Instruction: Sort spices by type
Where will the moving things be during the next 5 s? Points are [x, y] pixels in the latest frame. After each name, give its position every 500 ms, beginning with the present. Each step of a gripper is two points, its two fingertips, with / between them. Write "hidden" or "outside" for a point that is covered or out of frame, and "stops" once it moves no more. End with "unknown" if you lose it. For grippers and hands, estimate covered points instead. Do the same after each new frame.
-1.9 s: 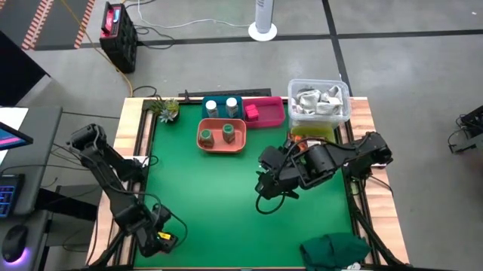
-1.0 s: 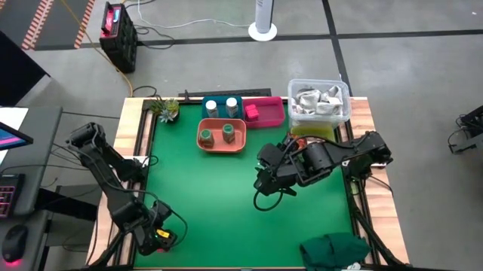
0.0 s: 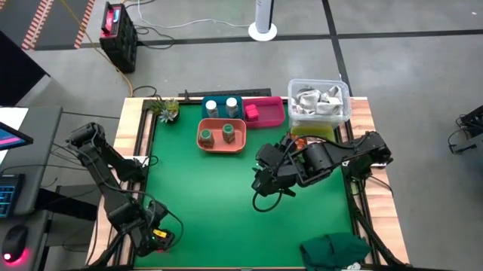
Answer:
pink cube-shaped box: [160, 245] hidden hidden [173, 230] [195, 191] [204, 178] stops
robot's left gripper: [152, 233]/[165, 242] [154, 235]/[169, 245] [158, 234]/[171, 244] [178, 223]/[184, 231] [203, 182]/[208, 190] [209, 170]/[215, 179] [213, 144]/[221, 157] [192, 131]/[201, 142] [183, 136]/[191, 148] [176, 137]/[183, 148] [175, 136]/[183, 147]
robot's right gripper: [254, 168]/[264, 154] [253, 168]/[263, 153] [253, 168]/[263, 153] [253, 166]/[263, 151] [271, 164]/[280, 150] [272, 158]/[282, 145] [266, 158]/[275, 143] [227, 179]/[228, 161] [211, 184]/[210, 169] [202, 179]/[199, 159] [200, 185]/[195, 166]

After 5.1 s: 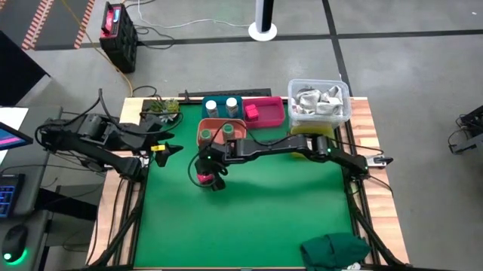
pink cube-shaped box: [205, 177] [206, 177] [211, 171] [232, 145] [250, 114] [259, 106] [263, 107] [264, 109] stops
robot's right gripper: [202, 184]/[197, 166] [205, 187]/[200, 171] [207, 181]/[206, 171] [233, 153]/[236, 142] [252, 109]/[261, 102] [259, 98]/[268, 93] [257, 102]/[266, 97] [260, 113]/[268, 109] [260, 112]/[270, 107] [263, 116]/[274, 110] [262, 110]/[275, 101]

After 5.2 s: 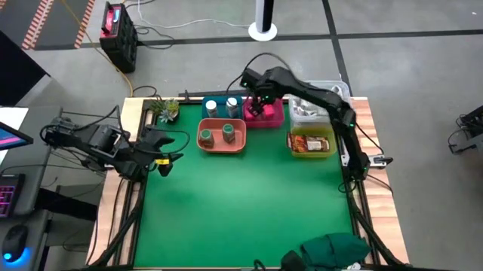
robot's left gripper: [175, 140]/[182, 153] [178, 140]/[184, 151] [183, 146]/[185, 155] [180, 141]/[183, 150] [175, 135]/[181, 143] [176, 137]/[183, 145] [181, 144]/[188, 151] stops
robot's right gripper: [261, 107]/[273, 96] [251, 108]/[262, 96] [271, 130]/[278, 121] [292, 137]/[295, 128] [299, 145]/[299, 136] [306, 145]/[304, 139] [303, 148]/[302, 143] stops

